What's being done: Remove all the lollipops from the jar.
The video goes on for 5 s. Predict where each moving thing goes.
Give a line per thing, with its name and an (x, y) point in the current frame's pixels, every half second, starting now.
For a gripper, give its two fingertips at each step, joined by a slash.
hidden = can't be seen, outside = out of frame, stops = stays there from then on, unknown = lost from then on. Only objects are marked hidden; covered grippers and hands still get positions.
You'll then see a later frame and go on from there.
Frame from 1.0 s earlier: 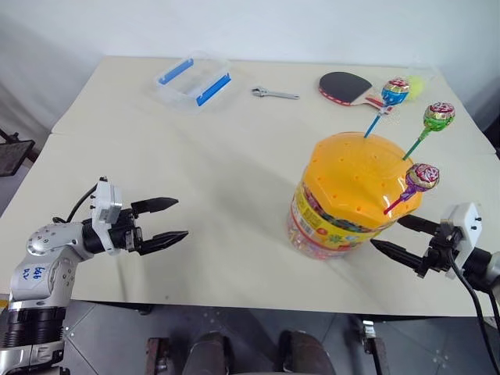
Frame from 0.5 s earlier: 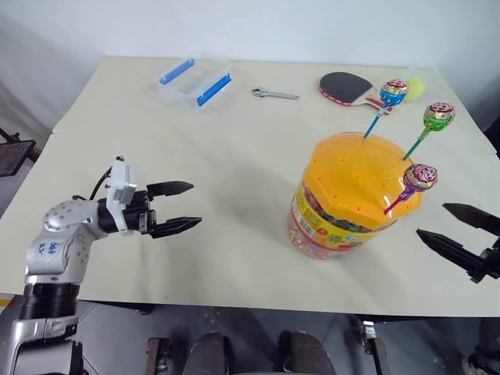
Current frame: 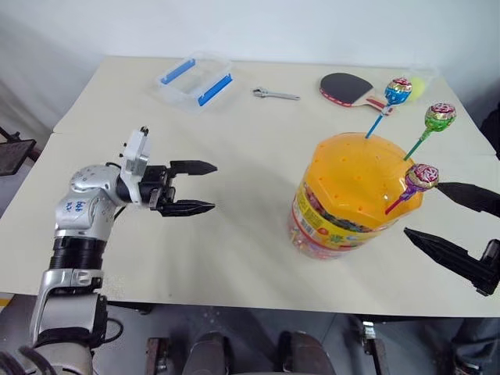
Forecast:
purple lollipop: (415, 185) (417, 186) (421, 178) hidden (477, 206) (458, 209) (462, 213) (463, 214) (465, 215) (464, 215) (455, 207)
green lollipop: (433, 127) (434, 128) (434, 125) (436, 128) (427, 124) (429, 123) (433, 125) (436, 123) (441, 119) hidden (452, 146)
left gripper: (218, 169)/(216, 205) (220, 169)/(217, 207) (223, 167)/(220, 205) (225, 161)/(223, 198) (217, 163)/(216, 205) (211, 162)/(212, 205) (211, 157)/(210, 200) (209, 153)/(208, 196) (206, 152)/(205, 198) (202, 149)/(202, 197) (205, 159)/(206, 208)
right gripper: (434, 185)/(403, 230) (405, 185)/(391, 209) (397, 177)/(393, 184) outside (471, 205)/(469, 209) (456, 211)/(454, 215) (482, 178)/(446, 195) (444, 136)/(420, 163) (403, 133)/(398, 141) outside (439, 155)/(437, 158)

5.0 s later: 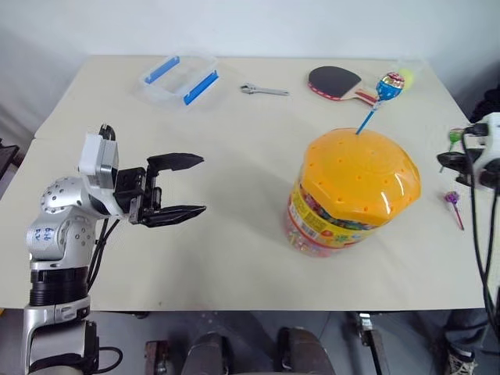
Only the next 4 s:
green lollipop: (452, 146) (423, 171) (420, 177) stops
blue lollipop: (383, 98) (382, 98) (385, 98) (389, 99) (387, 97) (436, 20) (495, 143) (495, 214) (480, 223)
left gripper: (205, 159)/(206, 208) (201, 152)/(203, 203) (196, 142)/(195, 188) (195, 130)/(190, 178) (195, 130)/(190, 178) (197, 127)/(191, 177) (200, 134)/(195, 182) (202, 159)/(203, 197) (205, 163)/(208, 197)
right gripper: (439, 155)/(437, 158) (418, 179)/(416, 183) (443, 142)/(420, 159) (391, 101)/(371, 128) (369, 104)/(362, 119) (412, 31)/(409, 37) (486, 149)/(483, 153) (486, 216)/(484, 220) (479, 220)/(477, 223)

